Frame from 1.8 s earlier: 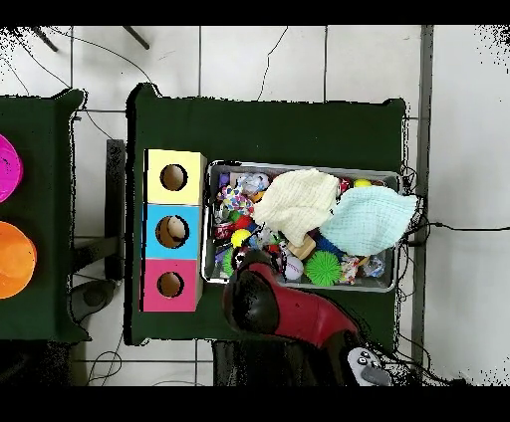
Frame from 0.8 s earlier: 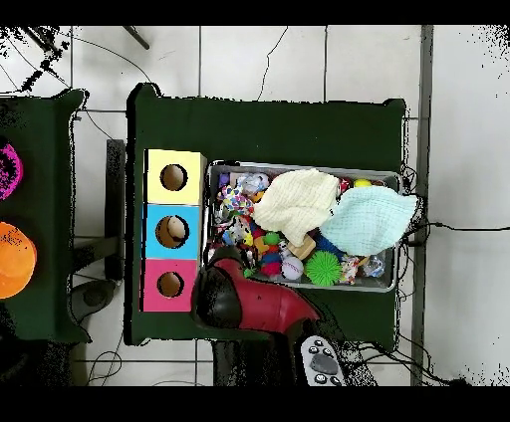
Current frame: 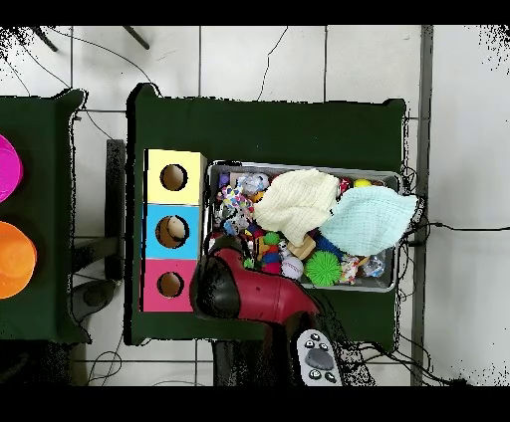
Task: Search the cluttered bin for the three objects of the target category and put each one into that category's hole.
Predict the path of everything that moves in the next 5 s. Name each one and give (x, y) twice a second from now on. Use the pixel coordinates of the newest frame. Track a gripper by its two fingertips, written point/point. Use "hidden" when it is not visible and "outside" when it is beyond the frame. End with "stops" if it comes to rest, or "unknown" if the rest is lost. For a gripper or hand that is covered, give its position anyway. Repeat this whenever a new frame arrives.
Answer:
gripper: (229, 226)/(244, 227) (227, 223)/(242, 223) (238, 219)/(253, 220) (250, 215)/(266, 217) (255, 215)/(270, 217) (244, 212)/(258, 213) (244, 212)/(257, 213) (253, 211)/(267, 212) stops

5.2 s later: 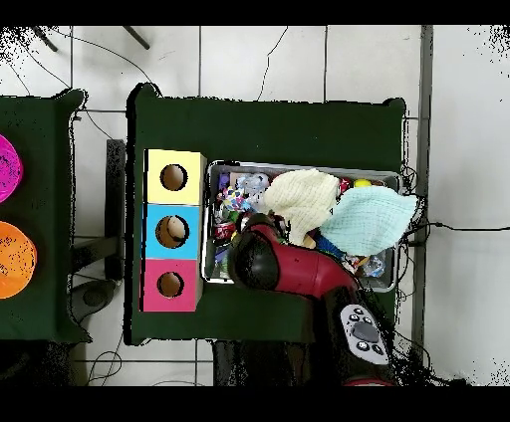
gripper: (258, 209)/(274, 210) (272, 202)/(288, 204) (290, 212)/(306, 214) (293, 225)/(310, 227) (297, 228)/(314, 229) (285, 235)/(301, 235) (274, 242)/(290, 242) (257, 250)/(273, 249) (244, 258)/(258, 256) (241, 263)/(256, 260) (252, 262)/(267, 260)

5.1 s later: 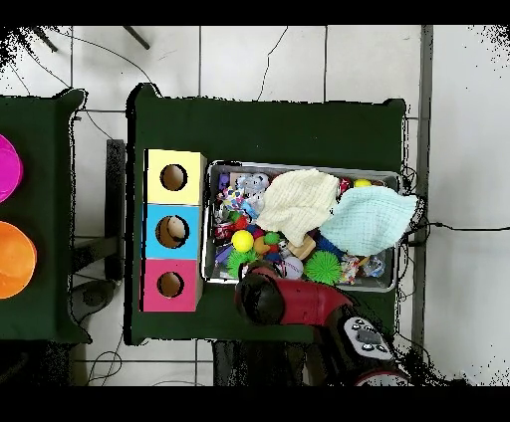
gripper: (255, 262)/(269, 261) (269, 260)/(283, 260) (272, 253)/(286, 253) (270, 251)/(285, 250) (267, 249)/(281, 248) (264, 247)/(279, 245) (261, 247)/(276, 246) (250, 253)/(264, 251) (251, 248)/(265, 246) (253, 247)/(266, 246) (260, 246)/(260, 246)

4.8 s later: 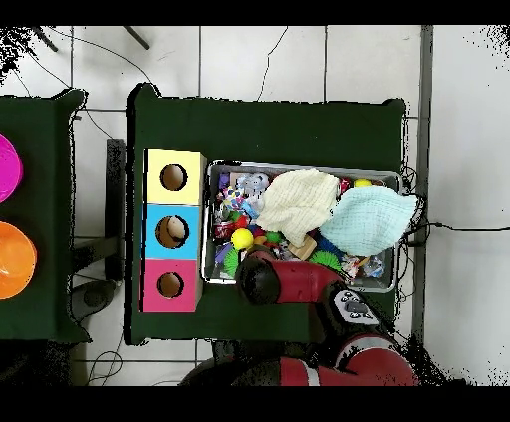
yellow ball: (242, 238) (242, 238) (242, 239) (242, 238) (241, 234) (241, 234) (242, 234) (245, 233) (241, 226) (238, 221) (238, 220)
green spiky ball with face: (239, 262) (239, 262) (242, 260) (244, 259) (245, 256) (238, 256) (238, 255) (241, 250) (243, 243) (243, 235) (248, 224)
multicolored plush caterpillar: (267, 250) (267, 250) (269, 246) (269, 242) (264, 240) (241, 244) (241, 246) (248, 245) (257, 242) (262, 240) (267, 232)
gripper: (259, 246)/(262, 246) (260, 245)/(261, 245) (263, 242)/(264, 242) (268, 235)/(268, 235) (259, 239)/(259, 239) (227, 247)/(227, 247) (225, 251)/(225, 251) (238, 250)/(239, 251) (257, 243)/(257, 243) (258, 245)/(258, 245) (262, 236)/(262, 236)

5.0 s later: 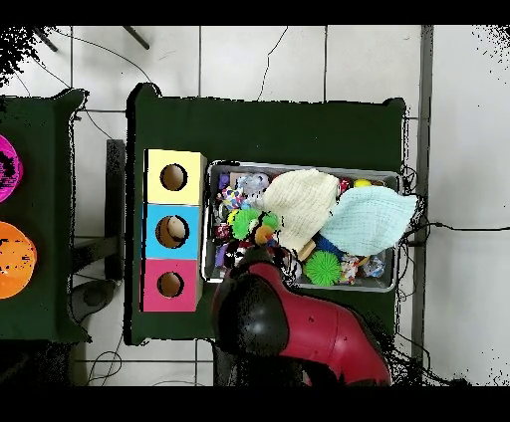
green spiky ball with face: (248, 224) (252, 226) (253, 223) (251, 222) (252, 222) (252, 225) (257, 227) (266, 227) (289, 228) (284, 236) (266, 236)
multicolored plush caterpillar: (267, 232) (272, 229) (274, 227) (273, 226) (271, 226) (271, 228) (279, 228) (289, 228) (312, 231) (306, 238) (277, 236)
gripper: (262, 236)/(262, 236) (267, 234)/(267, 235) (270, 232)/(271, 232) (269, 231)/(270, 231) (266, 231)/(267, 231) (266, 232)/(267, 232) (276, 232)/(276, 232) (283, 233)/(283, 234) (312, 237)/(313, 237) (304, 244)/(304, 244) (279, 242)/(281, 242)

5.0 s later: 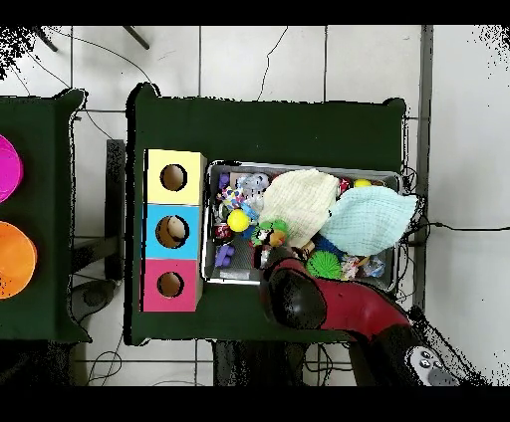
gripper: (266, 239)/(274, 240) (251, 233)/(268, 233) (256, 233)/(272, 233) (254, 236)/(270, 236) (234, 247)/(249, 246) (232, 256)/(246, 255) (233, 262)/(247, 261) (235, 260)/(249, 260) (246, 258)/(260, 257) (254, 260)/(268, 259) (258, 261)/(260, 261)

